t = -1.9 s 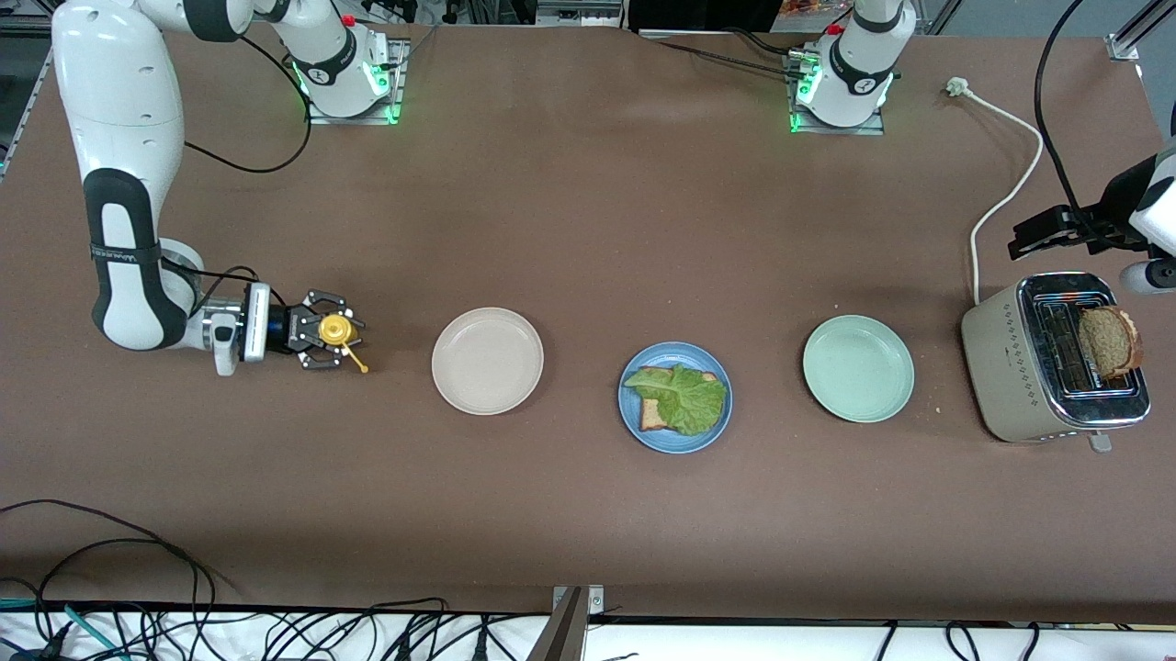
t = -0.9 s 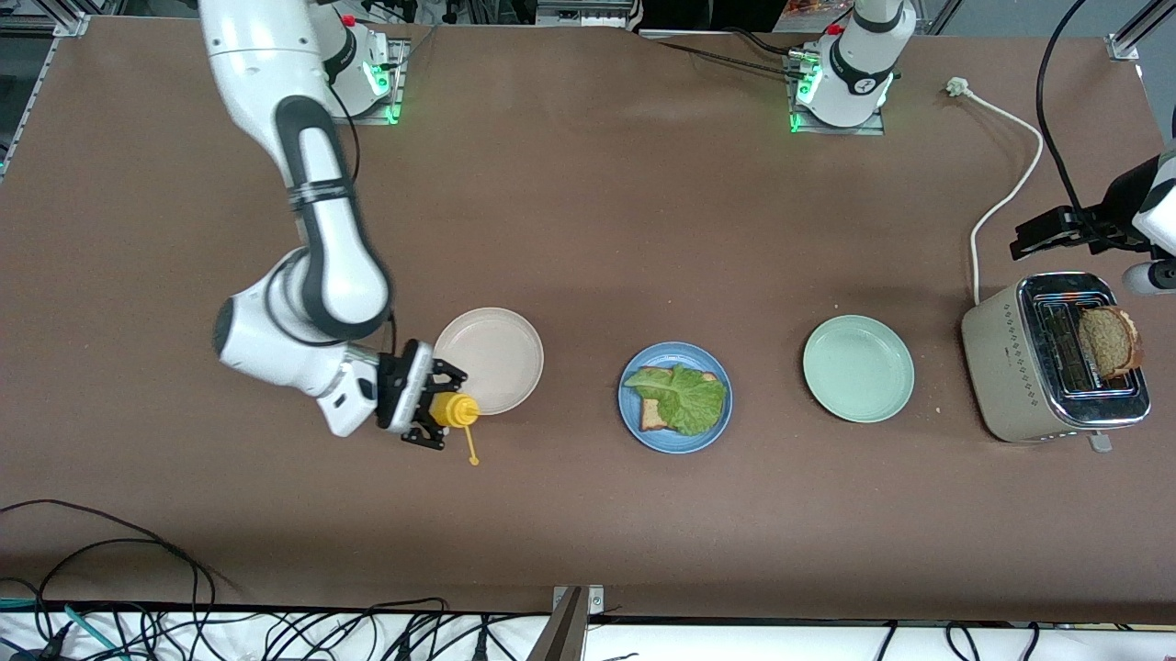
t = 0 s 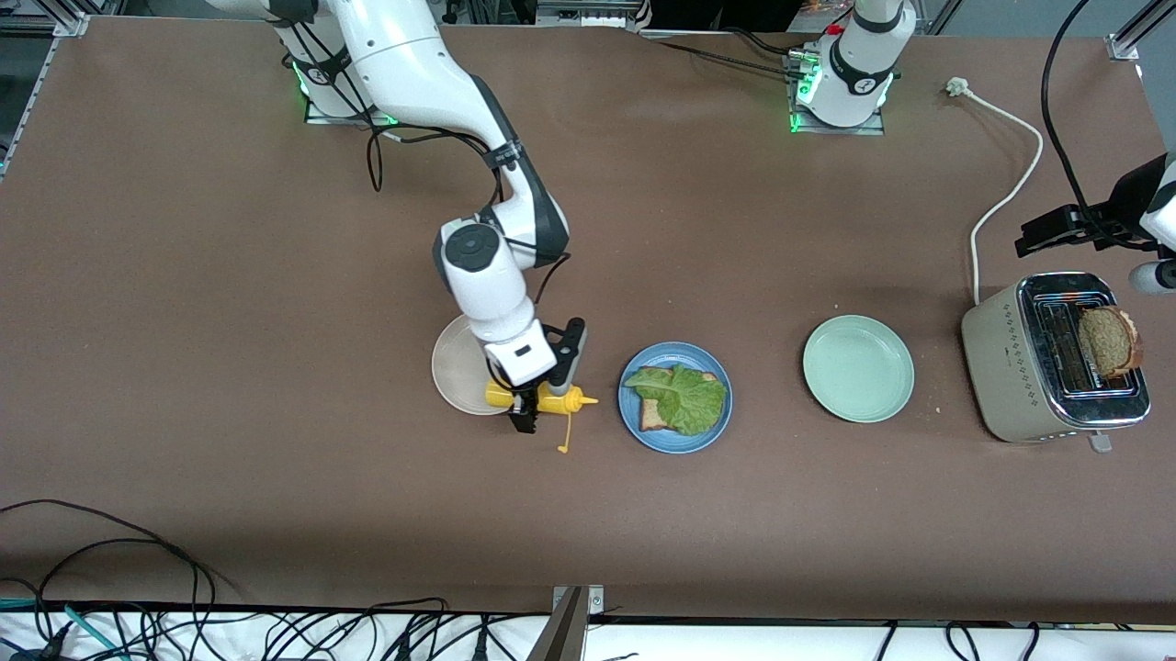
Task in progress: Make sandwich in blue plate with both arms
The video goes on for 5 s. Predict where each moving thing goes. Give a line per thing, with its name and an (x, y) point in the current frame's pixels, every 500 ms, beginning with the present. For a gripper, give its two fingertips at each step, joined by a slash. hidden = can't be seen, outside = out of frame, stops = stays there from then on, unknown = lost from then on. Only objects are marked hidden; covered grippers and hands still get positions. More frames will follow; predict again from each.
yellow mustard bottle: (538, 398) (570, 395) (573, 396) (573, 398) (525, 388) (468, 376) (383, 355) (314, 341) (298, 333) (316, 328) (335, 323)
robot's left gripper: (1020, 249)/(1092, 242) (1020, 249)/(1092, 242) (1020, 249)/(1092, 242) (1020, 249)/(1092, 242) (1019, 251)/(1091, 244) (1015, 256)/(1085, 249) (1024, 271)/(1090, 264) (1066, 293)/(1131, 290) (1081, 311)/(1143, 307) (1088, 319)/(1148, 316) (1091, 320)/(1138, 319)
robot's right gripper: (541, 413)/(542, 413) (574, 413)/(574, 411) (575, 418)/(575, 417) (574, 419)/(574, 418) (558, 415)/(558, 414) (490, 377)/(490, 376) (376, 354)/(376, 353) (318, 347)/(318, 347) (325, 323)/(325, 323) (345, 316)/(345, 316) (370, 312)/(370, 312)

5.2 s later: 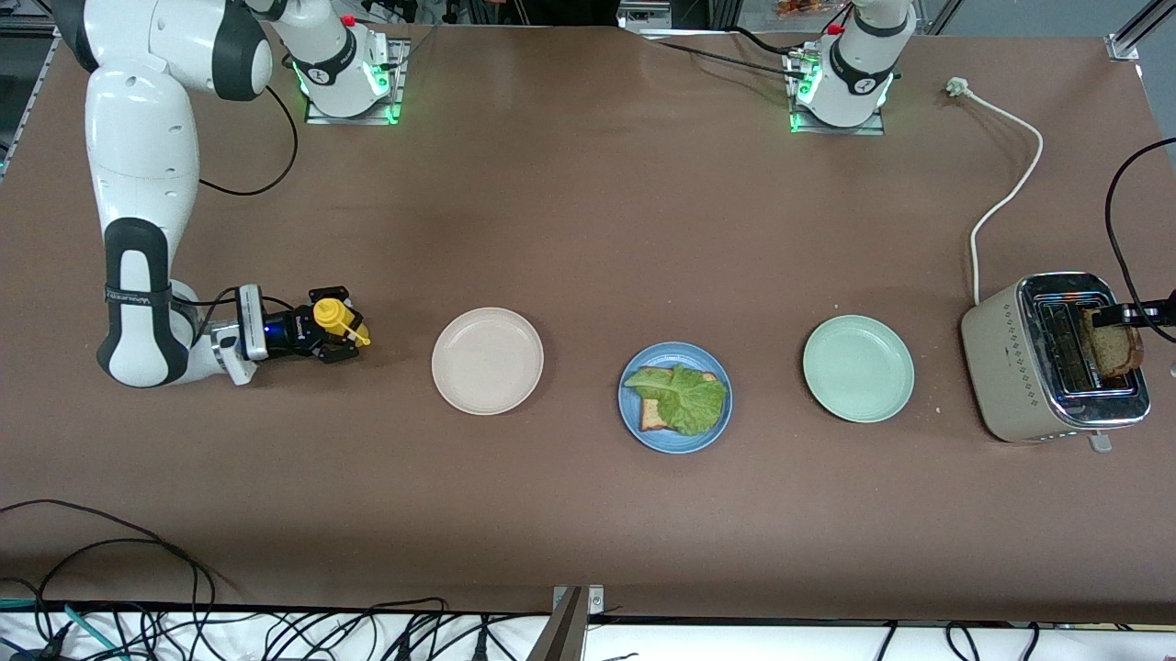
toasted bread slice: (1104, 342) (1126, 336) (1147, 330) (1158, 326) (1134, 332) (1111, 339) (1007, 351) (858, 347) (773, 358) (712, 374) (673, 384)
robot's left gripper: (1096, 320)/(1129, 320) (1111, 322)/(1119, 322) (1165, 318)/(1171, 319) outside outside (1146, 296)/(1154, 297) (1044, 315)/(1050, 316) (872, 317)/(877, 317) (771, 329)/(774, 329) (733, 352)/(736, 352) (693, 361)/(696, 361)
robot's right gripper: (372, 313)/(372, 313) (375, 313)/(375, 313) (371, 328)/(366, 299) (346, 332)/(341, 291) (300, 334)/(291, 286) (234, 355)/(225, 301) (228, 341)/(223, 286) (196, 315)/(211, 270) (157, 276)/(212, 241) (109, 234)/(187, 214) (50, 178)/(136, 169)

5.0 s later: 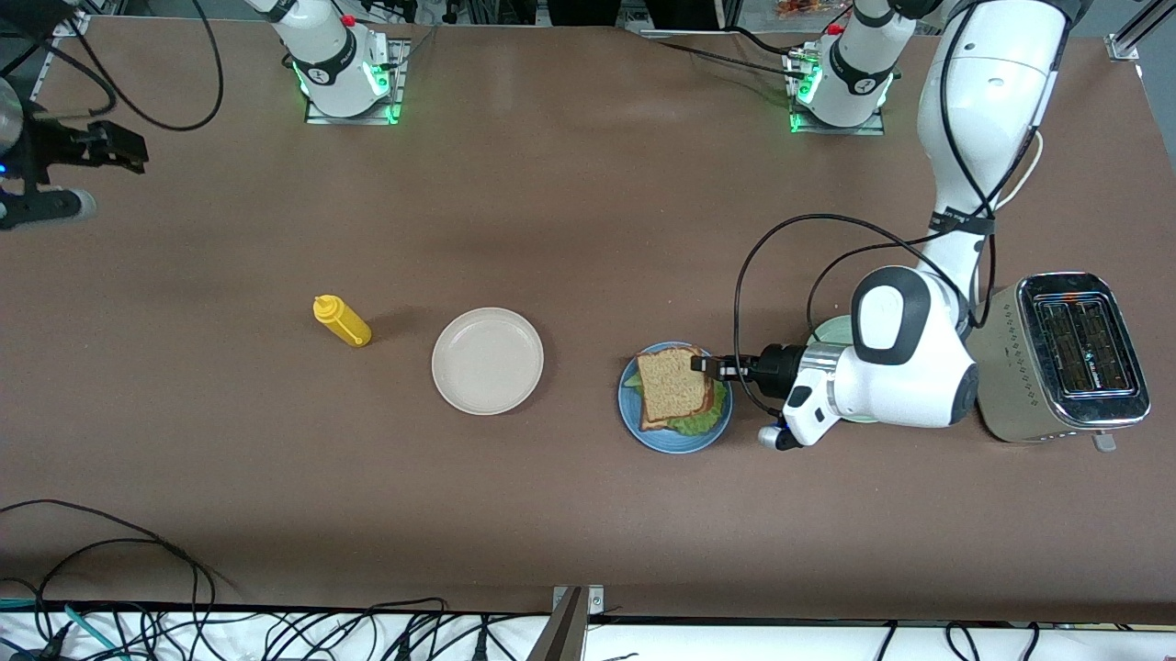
robot's left gripper: (693, 361)/(696, 361) (689, 365)/(694, 365) (708, 378)/(728, 379) (719, 382)/(749, 386) (755, 376)/(794, 389) (840, 339)/(895, 363) (927, 279)/(996, 304) (986, 205)/(1064, 223) (1012, 201)/(1094, 214) (1015, 222)/(1098, 232) (1017, 223)/(1099, 231)
robot's right gripper: (50, 178)/(136, 169) (73, 178)/(152, 173) (92, 205)/(168, 203) (108, 203)/(180, 209) (100, 203)/(171, 211) (85, 226)/(158, 234) (82, 240)/(157, 247) stops

